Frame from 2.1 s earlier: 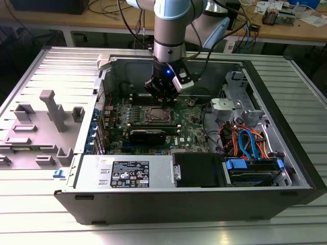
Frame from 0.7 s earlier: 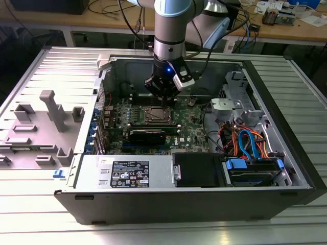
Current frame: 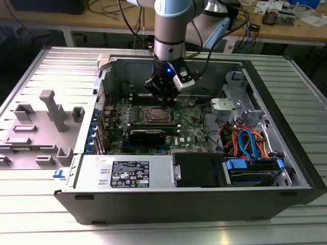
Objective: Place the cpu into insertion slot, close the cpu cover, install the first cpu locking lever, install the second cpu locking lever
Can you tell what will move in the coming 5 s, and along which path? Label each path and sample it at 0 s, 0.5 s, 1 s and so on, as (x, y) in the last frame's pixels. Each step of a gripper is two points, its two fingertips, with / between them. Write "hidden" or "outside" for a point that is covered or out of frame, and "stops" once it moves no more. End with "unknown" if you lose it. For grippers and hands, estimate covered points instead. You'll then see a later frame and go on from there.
gripper: (164, 106)/(164, 106) (164, 105)/(164, 105) (164, 105)/(164, 105) (164, 107)/(164, 107) (165, 109)/(164, 109) (165, 113)/(165, 113) stops

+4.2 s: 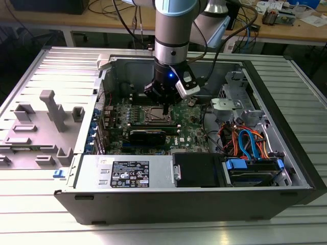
gripper: (165, 112)/(165, 112) (165, 112)/(165, 112) (165, 113)/(165, 113) (166, 117)/(165, 117) (166, 116)/(166, 116) (163, 117)/(163, 117) (160, 117)/(160, 117) stops

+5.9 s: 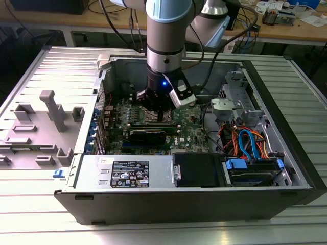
gripper: (160, 119)/(160, 119) (160, 117)/(160, 117) (159, 118)/(159, 118) (156, 117)/(155, 117) (154, 118)/(154, 118) (153, 118)/(152, 118) (151, 118)/(150, 118) (150, 119)/(150, 119) (149, 120)/(149, 120) stops

